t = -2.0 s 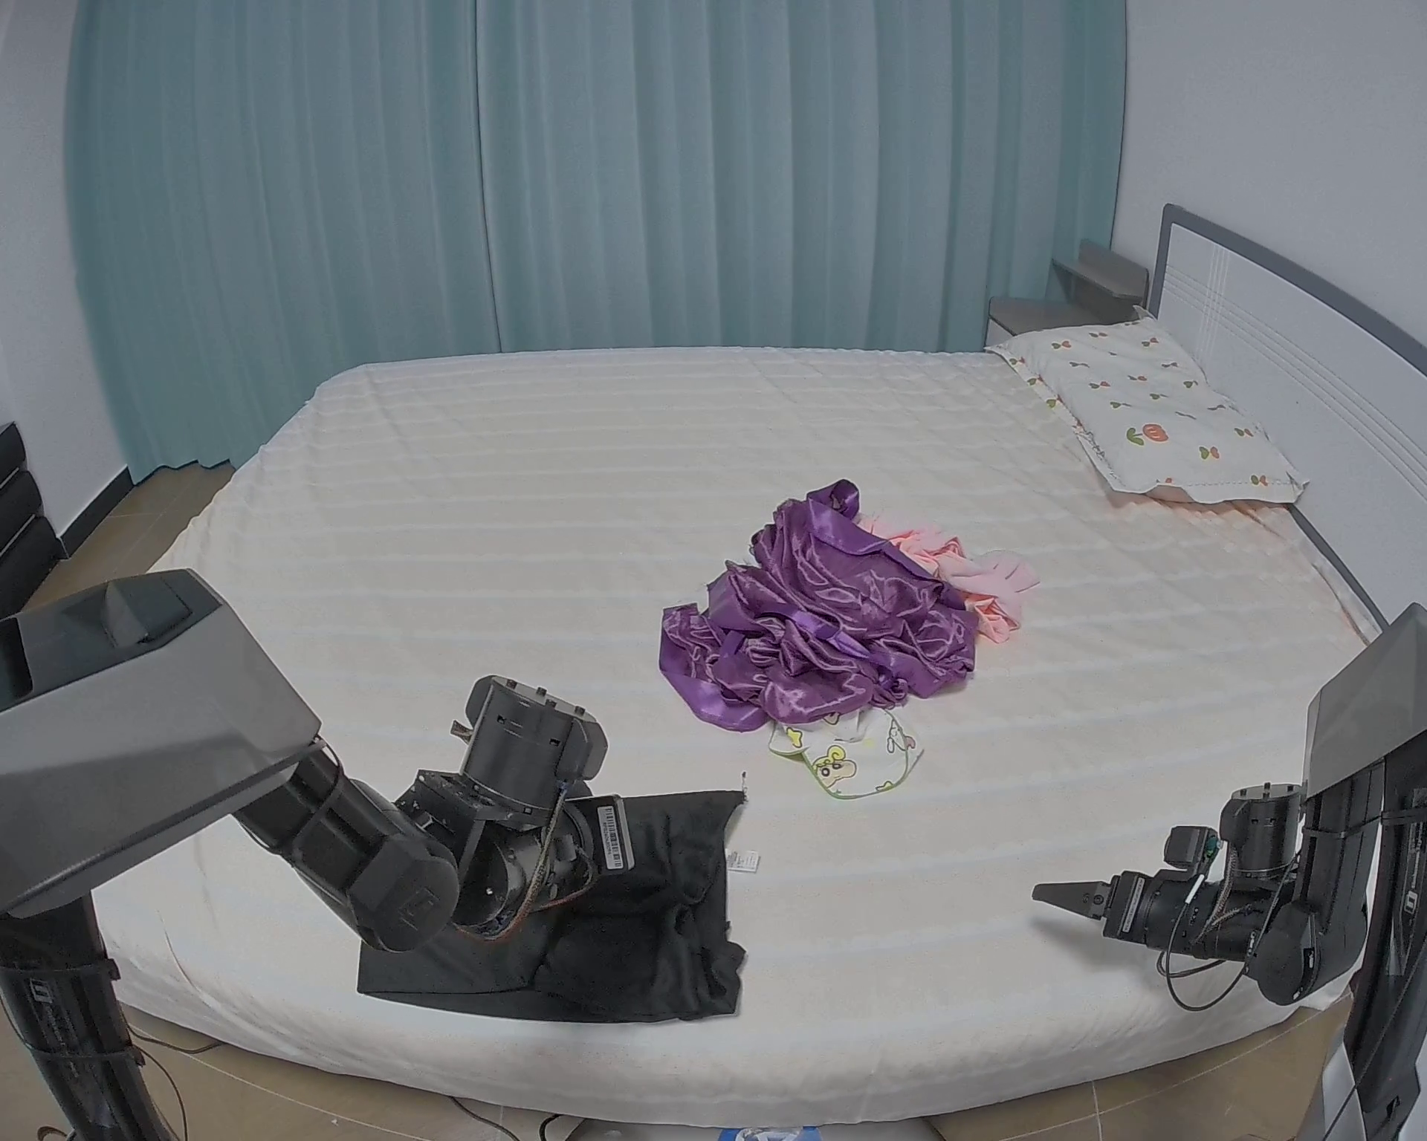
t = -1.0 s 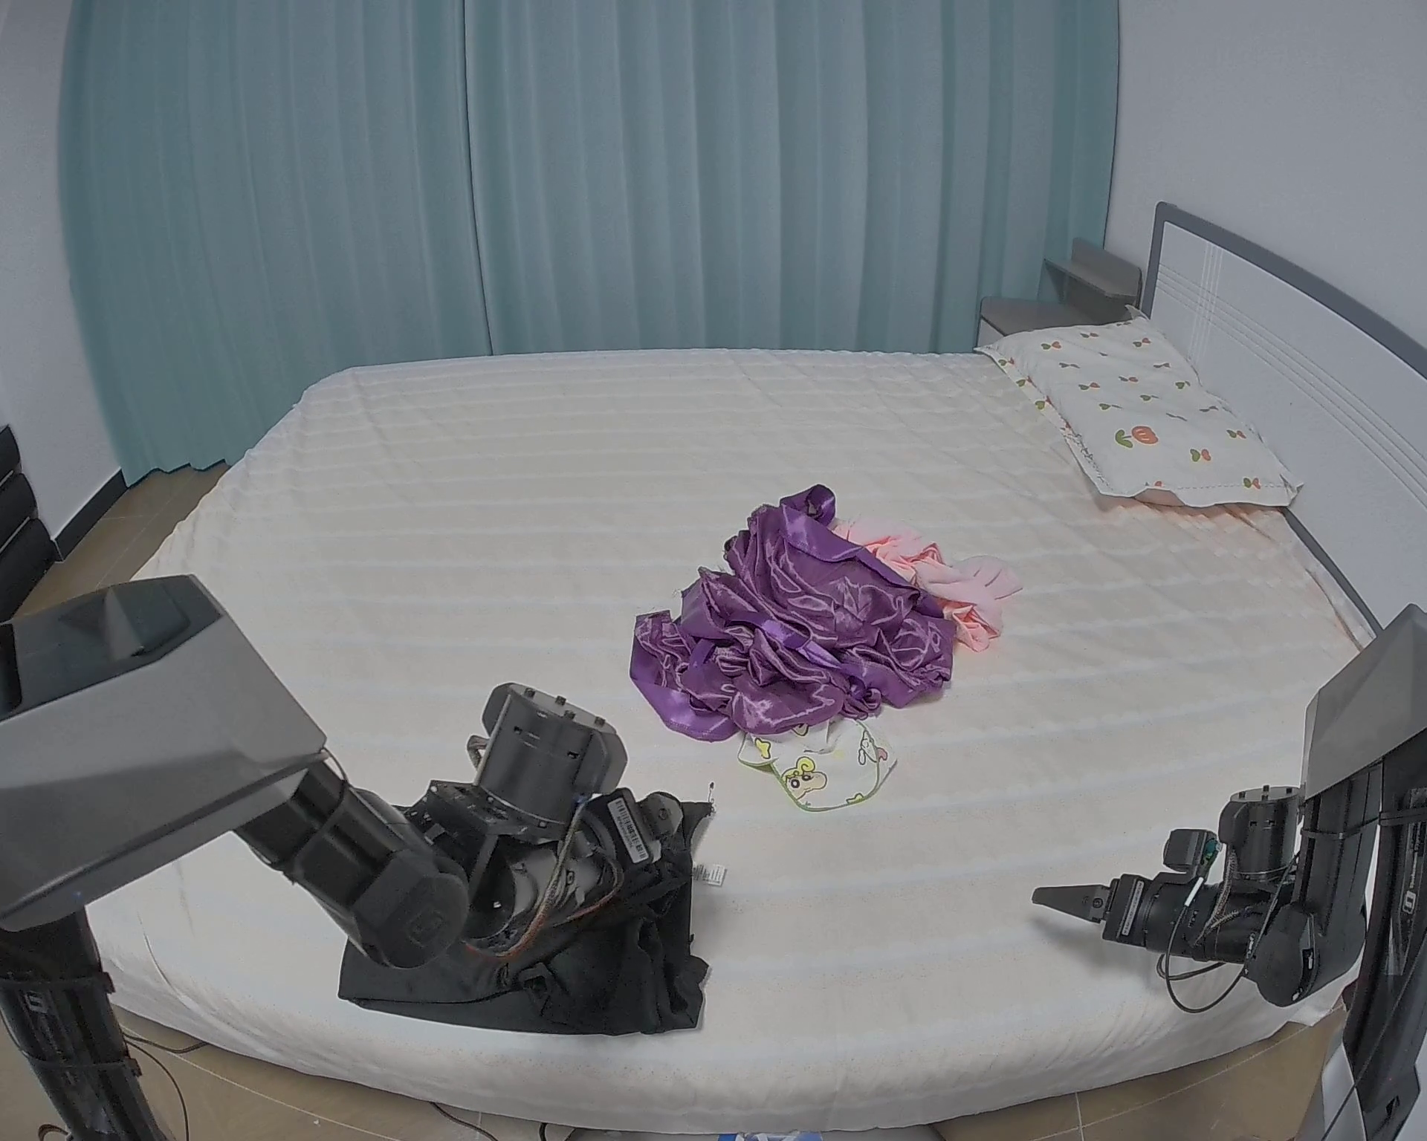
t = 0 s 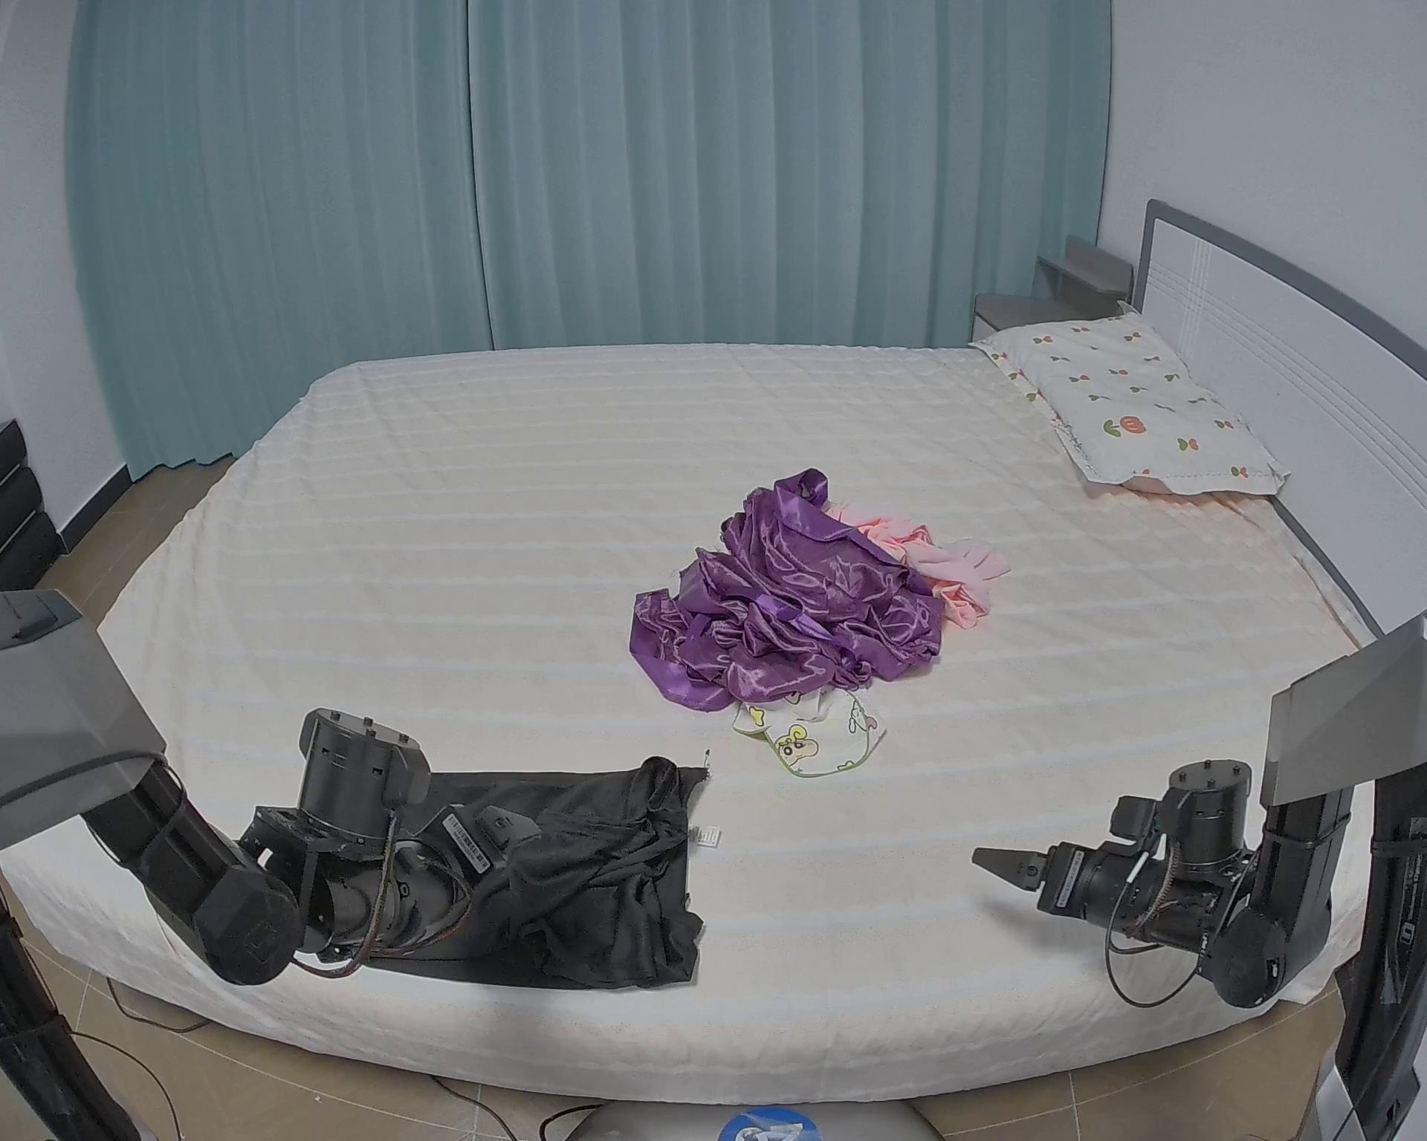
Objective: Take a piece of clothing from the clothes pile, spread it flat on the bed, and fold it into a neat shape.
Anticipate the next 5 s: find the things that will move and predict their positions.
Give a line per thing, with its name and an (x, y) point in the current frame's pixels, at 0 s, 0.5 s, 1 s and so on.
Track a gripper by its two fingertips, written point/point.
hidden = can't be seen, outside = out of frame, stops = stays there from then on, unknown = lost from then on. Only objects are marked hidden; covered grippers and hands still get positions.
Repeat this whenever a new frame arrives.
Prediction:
black garment: (520, 880) (604, 882) (679, 886) (749, 892) (763, 894) stops
robot's left gripper: (451, 901)/(528, 827) (408, 891)/(468, 810) (392, 883)/(442, 801) (392, 904)/(445, 826) stops
robot's right gripper: (972, 846)/(1042, 862) (861, 816)/(953, 827) (736, 833)/(846, 832) (722, 878)/(835, 868) (768, 898)/(795, 894) (837, 899)/(842, 898) (892, 906)/(905, 905) (852, 855)/(957, 863) (811, 818)/(915, 816) (846, 856)/(875, 846) (883, 852)/(889, 850)

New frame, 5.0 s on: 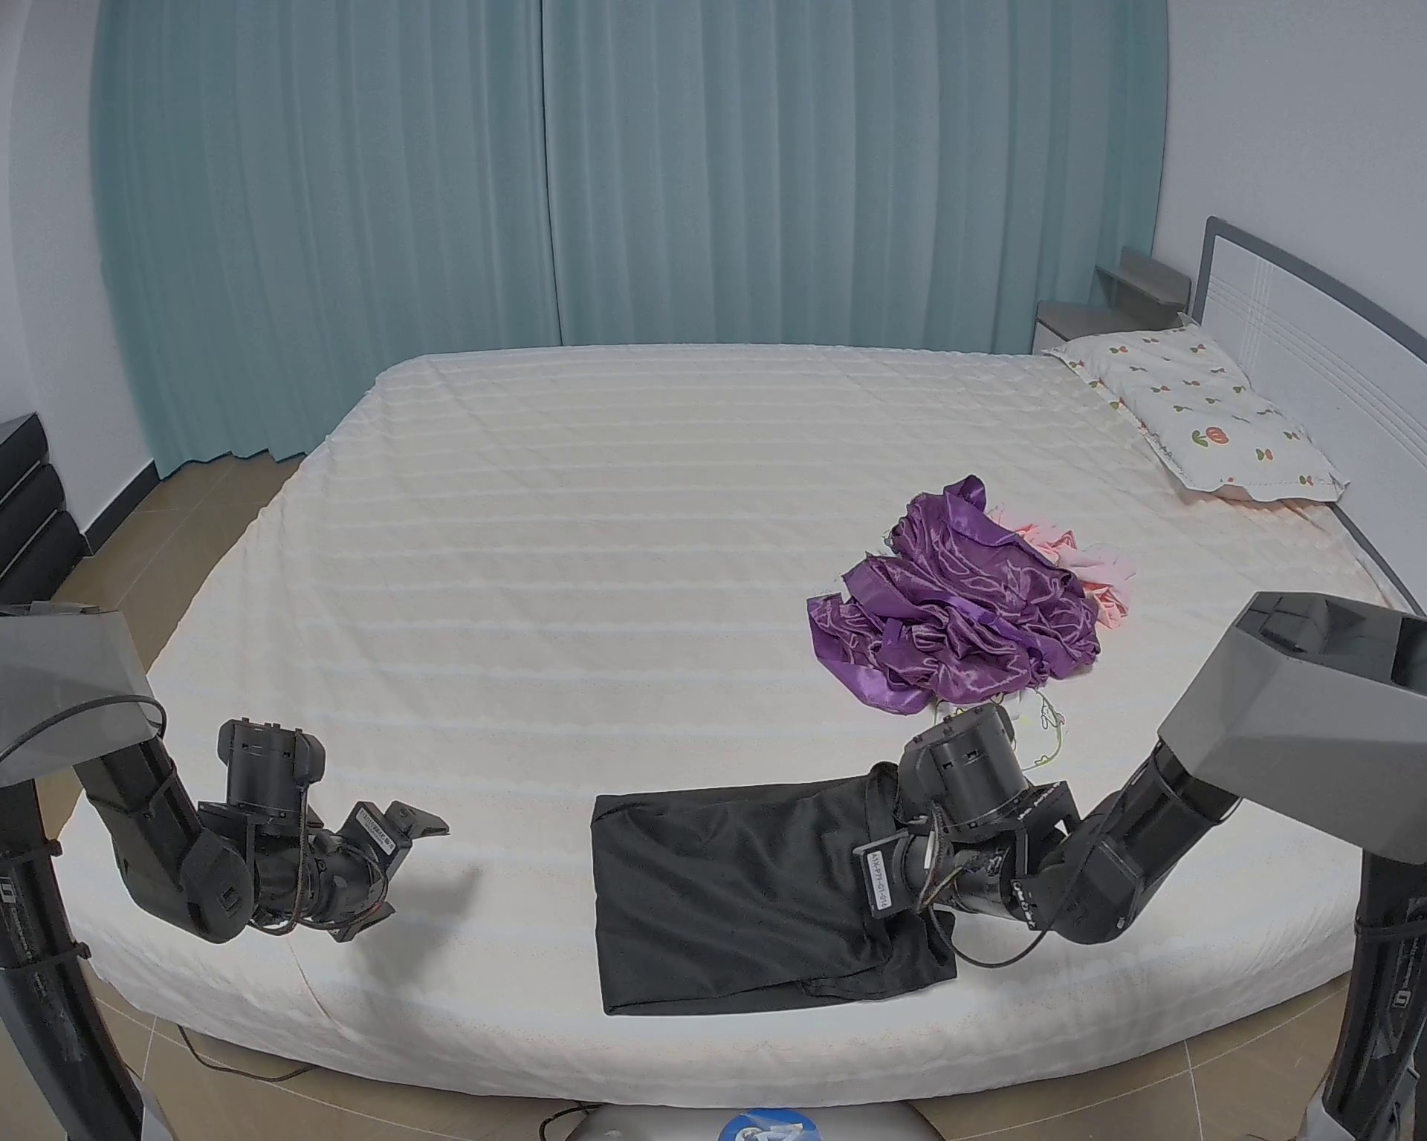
robot's right gripper: (883, 852)/(889, 850) (934, 896)/(971, 884) (911, 824)/(1002, 826) (874, 776)/(933, 793) (918, 758)/(922, 760) (901, 735)/(968, 780) (919, 836)/(990, 875) (964, 918)/(969, 919) (982, 926)/(990, 928) (944, 828)/(1019, 852) (903, 773)/(954, 791)

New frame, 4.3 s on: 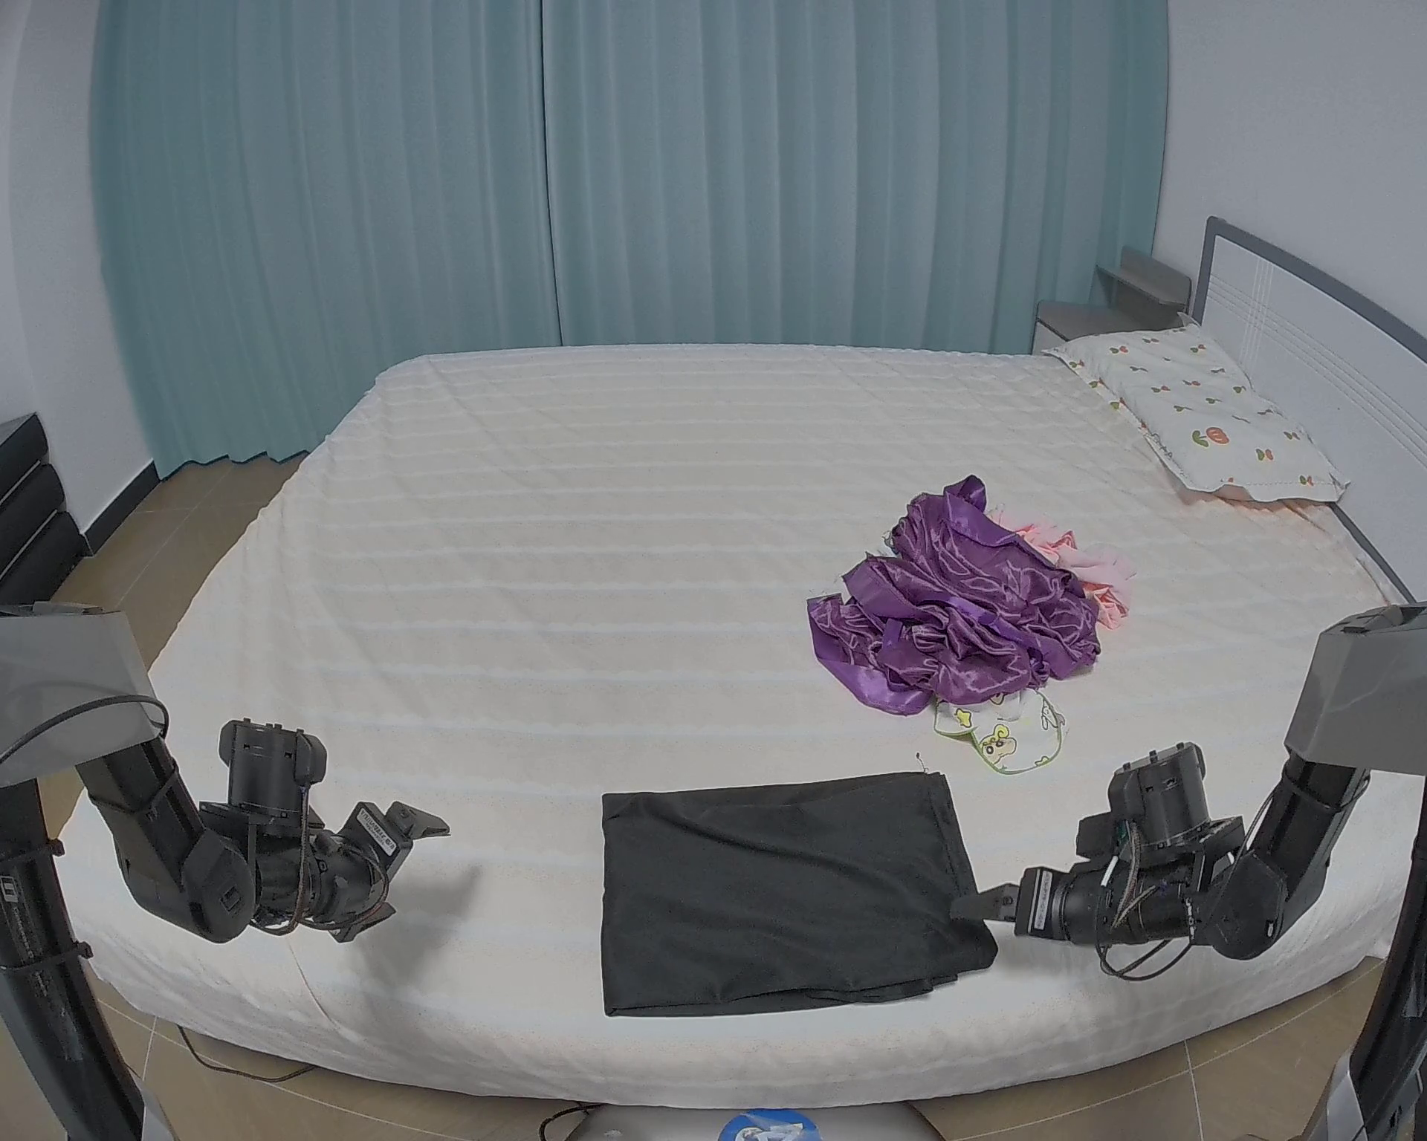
robot's right gripper: (955, 892)/(1028, 909) (910, 769)/(986, 796) (923, 772)/(927, 775) (936, 767)/(940, 770) (923, 759)/(969, 792) (912, 821)/(978, 841) (878, 845)/(946, 860) (857, 854)/(927, 868) (875, 868)/(897, 872) (891, 862)/(899, 863) (908, 853)/(915, 855)

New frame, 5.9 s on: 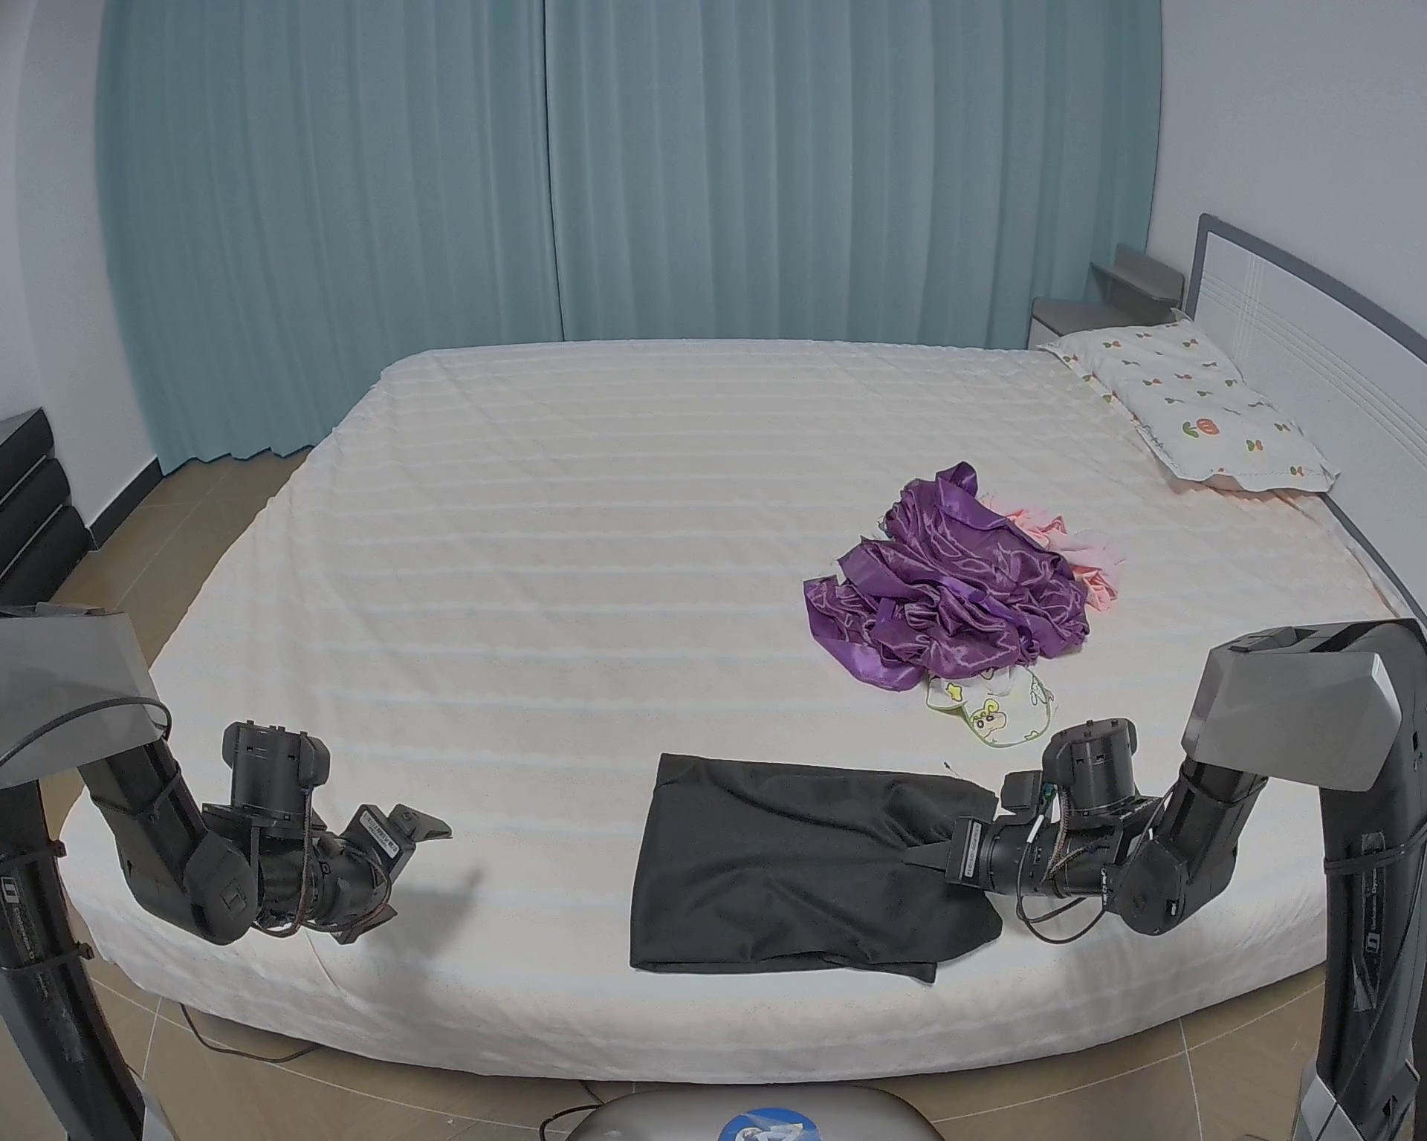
black garment: (812, 869) (812, 862) (814, 865) (824, 862) (831, 857) (831, 854) (805, 858) (789, 880) (789, 912) stops
robot's right gripper: (911, 846)/(918, 848) (917, 825)/(923, 827) (924, 822)/(931, 825) (933, 812)/(940, 815) (940, 806)/(947, 809) (942, 791)/(948, 794) (926, 767)/(983, 797) (916, 774)/(974, 809) (909, 792)/(966, 838) (935, 817)/(939, 820) (944, 796)/(955, 803)

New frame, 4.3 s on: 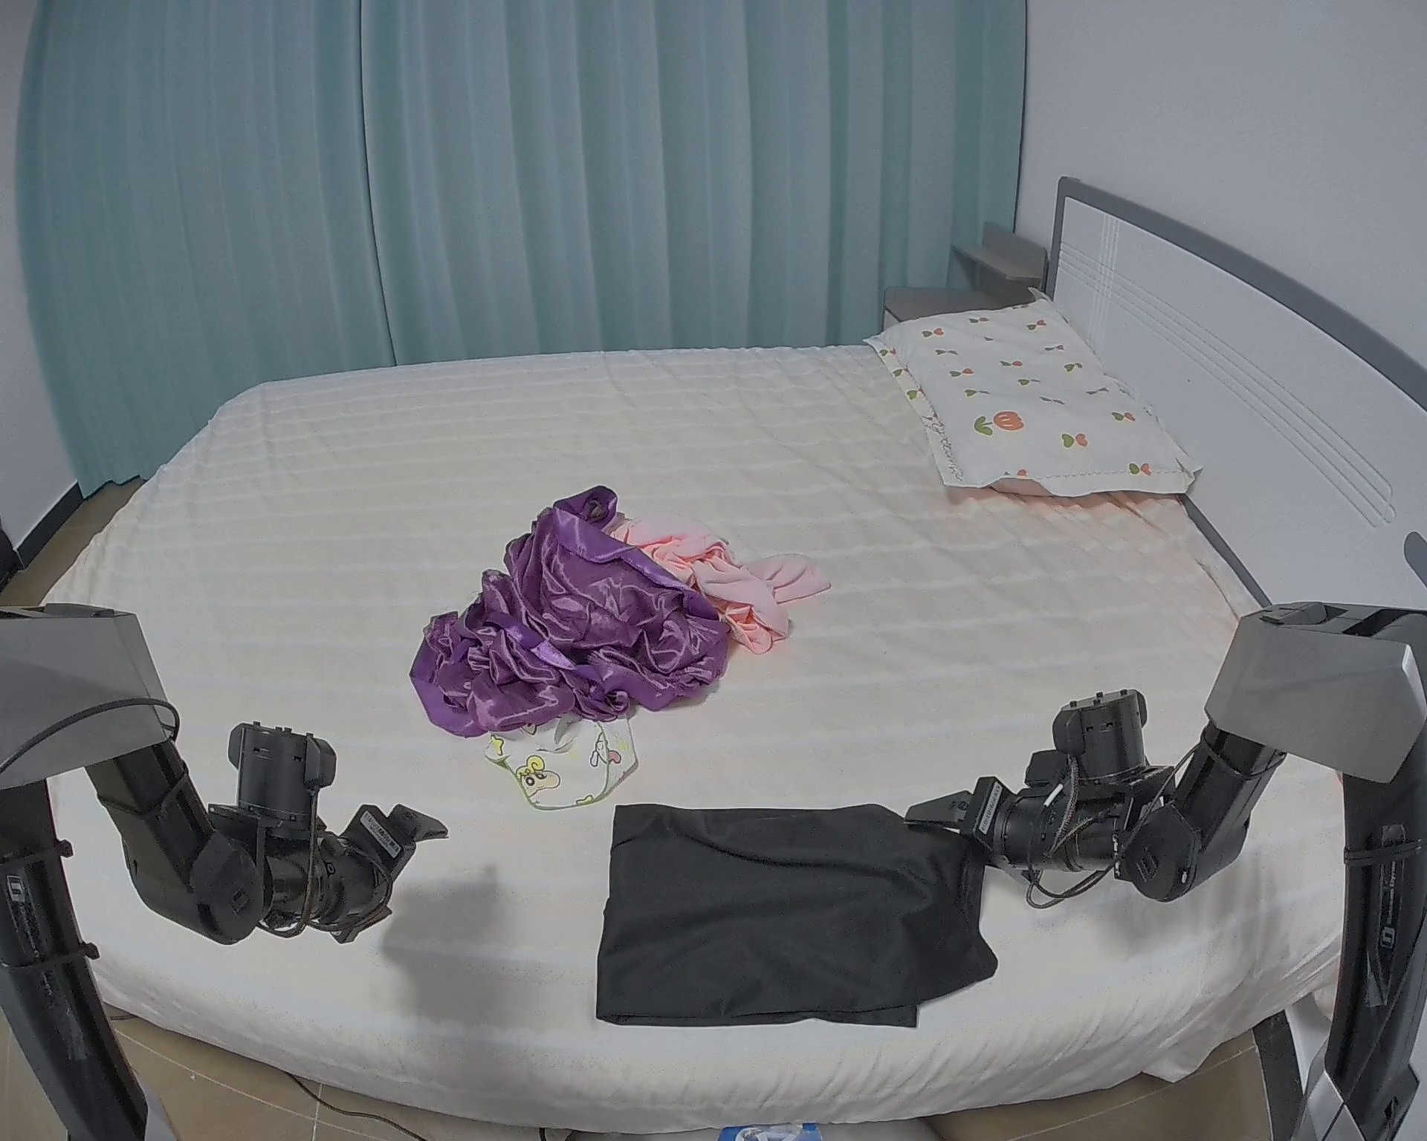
black garment: (789, 916) (790, 909) (791, 903) (792, 896) (788, 878) (787, 871) (791, 872) stops
robot's right gripper: (917, 813)/(950, 838) (942, 809)/(947, 812) (924, 784)/(990, 822) (942, 821)/(1011, 847) (921, 880)/(988, 895) (959, 903)/(963, 904) (985, 916)/(989, 916) (999, 938)/(1011, 938) (963, 826)/(1027, 852) (916, 773)/(975, 818) (945, 782)/(947, 785)

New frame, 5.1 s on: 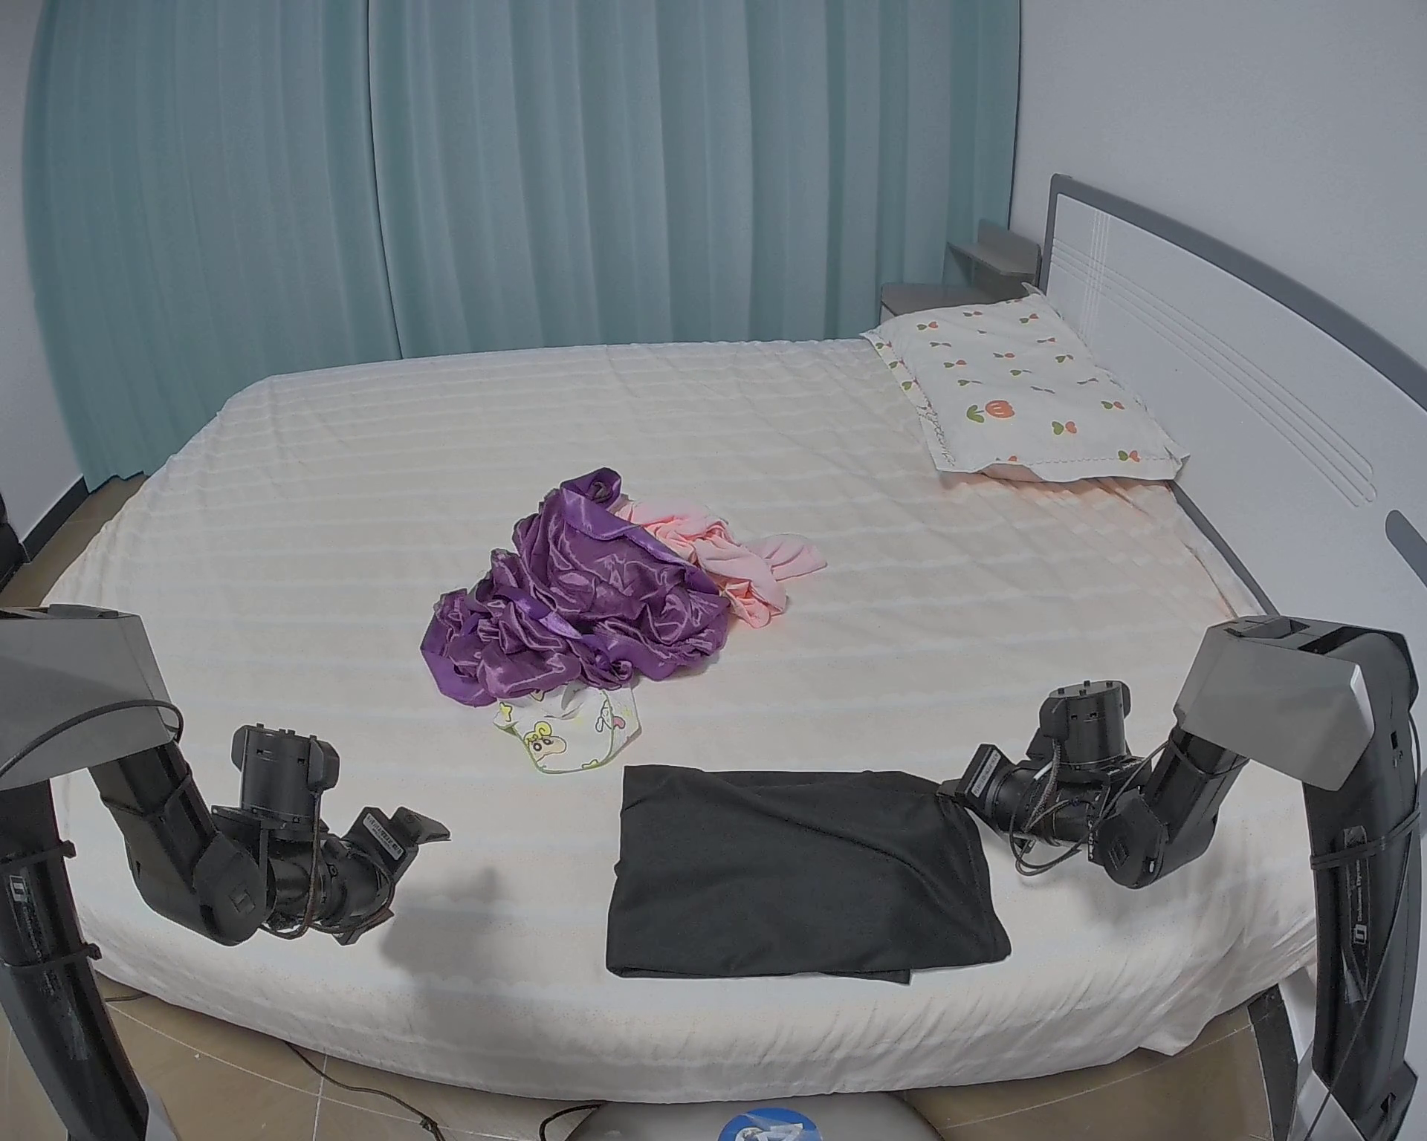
robot's left gripper: (392, 909)/(447, 834) (392, 909)/(447, 833) (392, 908)/(447, 833) (387, 898)/(442, 821) (315, 786)/(376, 699) (110, 726)/(148, 621) outside outside (34, 955)/(103, 968) (88, 962)/(191, 1033) (57, 947)/(154, 994)
robot's right gripper: (948, 779)/(951, 782) (966, 763)/(969, 766) (969, 764)/(975, 770) (988, 691)/(1039, 749) (1109, 605)/(1167, 657) (1278, 612)/(1332, 634) (1404, 764)/outside (1389, 953)/outside (1342, 959)/(1424, 898) (1365, 937)/outside (1306, 986)/(1394, 905)

